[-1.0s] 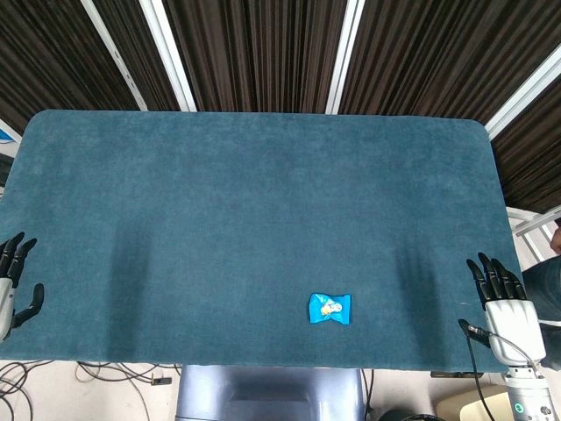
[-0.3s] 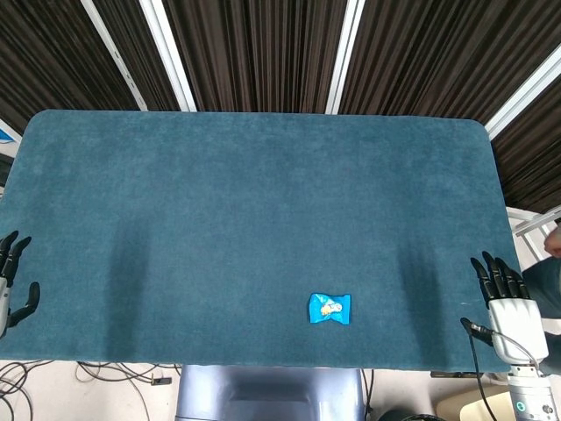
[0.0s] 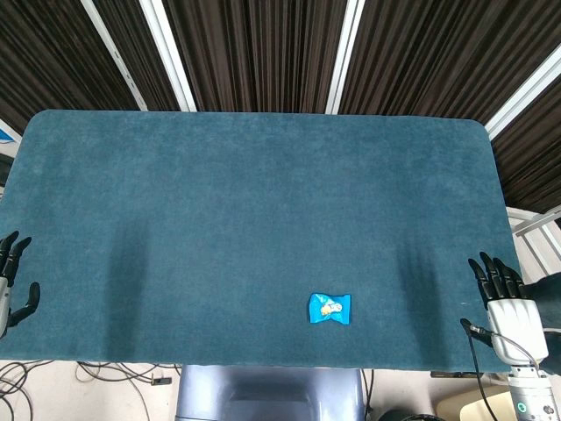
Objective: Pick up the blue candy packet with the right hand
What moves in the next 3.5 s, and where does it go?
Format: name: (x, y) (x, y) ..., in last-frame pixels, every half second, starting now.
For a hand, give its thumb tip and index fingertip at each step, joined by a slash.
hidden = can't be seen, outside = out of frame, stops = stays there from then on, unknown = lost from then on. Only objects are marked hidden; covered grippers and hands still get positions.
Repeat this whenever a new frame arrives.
blue candy packet: (330, 309) (330, 309) (330, 309) (330, 309) (330, 309) (330, 309) (331, 308) (319, 292)
right robot hand: (462, 319)/(469, 260) (457, 326)/(461, 265) (398, 338)/(379, 282) (350, 338)/(333, 290) (326, 332)/(314, 292) (321, 325)/(311, 290) (319, 314)/(312, 286) (310, 295)/(300, 269)

